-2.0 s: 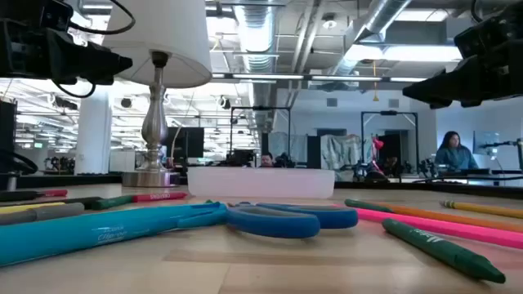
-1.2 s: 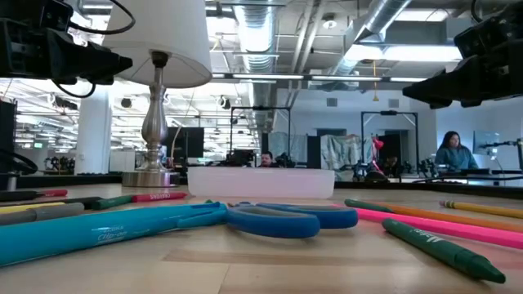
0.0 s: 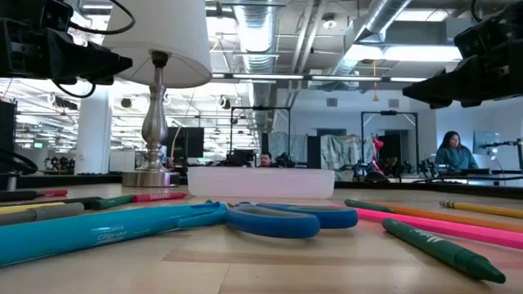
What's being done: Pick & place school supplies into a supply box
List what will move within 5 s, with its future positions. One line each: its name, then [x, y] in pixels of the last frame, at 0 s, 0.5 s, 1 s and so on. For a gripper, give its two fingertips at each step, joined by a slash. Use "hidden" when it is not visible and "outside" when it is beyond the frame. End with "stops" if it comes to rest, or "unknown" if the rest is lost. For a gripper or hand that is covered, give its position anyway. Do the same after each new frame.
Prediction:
robot's left gripper: [131, 64]/[119, 61] [131, 68]/[122, 53] [139, 72]/[136, 53] [139, 79]/[139, 61] [127, 0]/outside outside outside [136, 26]/[128, 6] [139, 42]/[133, 23] [140, 47]/[136, 29] [141, 49]/[137, 31]
robot's right gripper: [411, 92]/[402, 95] [411, 92]/[402, 95] [411, 40]/[403, 56] [419, 4]/[409, 22] outside outside outside [424, 61]/[431, 71] outside outside outside

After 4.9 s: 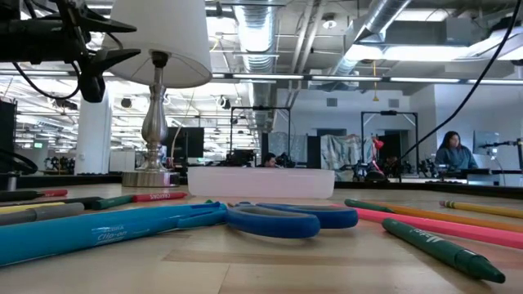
light green pen: hidden hidden hidden hidden hidden [516, 188] [472, 145] [359, 115] [315, 126] [288, 136] [284, 141]
robot's left gripper: [141, 49]/[137, 31] [141, 50]/[137, 32] [141, 51]/[138, 33] [141, 52]/[138, 33] [141, 55]/[138, 37] [141, 59]/[139, 41] [141, 60]/[140, 43] [141, 60]/[140, 42] [141, 60]/[140, 42] [141, 62]/[140, 45] [141, 65]/[140, 47]
robot's right gripper: outside outside outside outside outside outside [481, 147]/[481, 147] [337, 105]/[337, 105] [292, 93]/[293, 93] [283, 146]/[284, 146] [277, 139]/[279, 139]

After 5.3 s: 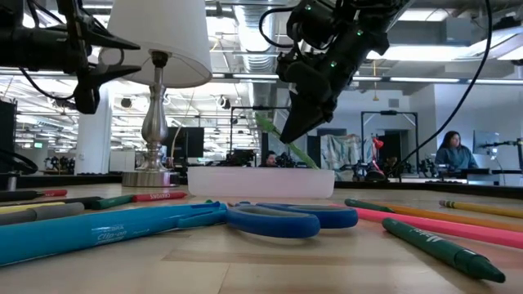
robot's left gripper: [141, 67]/[140, 50] [141, 65]/[139, 47] [140, 81]/[140, 62] [154, 94]/[157, 79] [60, 144]/[74, 143] [44, 165]/[57, 167] [35, 187]/[47, 191] [23, 203]/[37, 206] [26, 206]/[33, 208] stops
robot's right gripper: [281, 142]/[283, 143] [281, 139]/[283, 140] [292, 70]/[293, 73] [322, 35]/[323, 40] [332, 42]/[332, 46] stops

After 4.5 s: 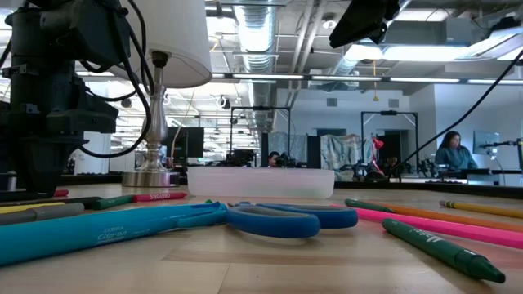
red pen: [38, 194] [42, 194] [45, 194] [48, 194] [52, 194] [52, 194] [112, 160] [210, 119] [236, 132] [242, 160] hidden
robot's left gripper: [26, 207]/[32, 208] [27, 207]/[33, 208] [29, 207]/[29, 207] [50, 202]/[50, 202] [63, 201]/[62, 201] [62, 200]/[62, 200] [121, 163]/[121, 163] [226, 105]/[226, 104] [256, 152]/[256, 152] [247, 154]/[249, 154] [241, 143]/[242, 141]
robot's right gripper: [331, 42]/[331, 46] [331, 42]/[331, 46] [330, 42]/[331, 46] [328, 40]/[328, 44] [322, 38]/[323, 42] [322, 38]/[323, 42] [321, 36]/[322, 41] [320, 34]/[321, 39] [329, 29]/[329, 34] [341, 35]/[341, 41] [389, 56]/[390, 61]

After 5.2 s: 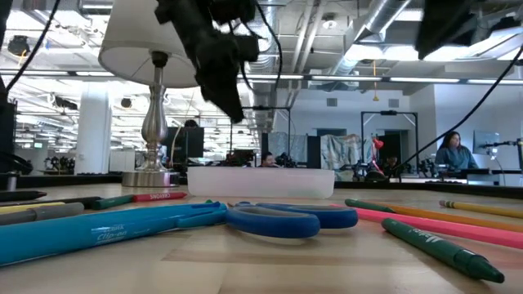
robot's left gripper: [241, 119]/[242, 116] [239, 93]/[240, 90] [241, 92]/[243, 88] [245, 89]/[247, 84] [251, 84]/[253, 78] stops
robot's right gripper: [422, 52]/[423, 59] outside outside outside outside outside outside outside outside outside outside

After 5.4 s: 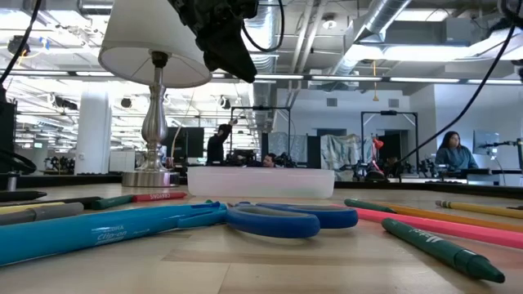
pink highlighter pen: hidden hidden [382, 113] [300, 119] [286, 145] [274, 162] hidden hidden hidden hidden hidden
robot's left gripper: [254, 80]/[255, 75] [246, 81]/[247, 76] [215, 59]/[217, 54] [172, 52]/[176, 47] [165, 55]/[170, 50] [164, 56]/[169, 51] [160, 59]/[165, 54] [110, 106]/[115, 101] [35, 139]/[47, 135] [19, 155]/[29, 153] outside/[4, 189]
robot's right gripper: outside [505, 115]/[506, 115] [372, 115]/[373, 115] [295, 121]/[296, 122] [282, 146]/[282, 147] [269, 157]/[269, 158] [273, 155]/[275, 156] [280, 85]/[281, 89] [304, 51]/[305, 58] stops

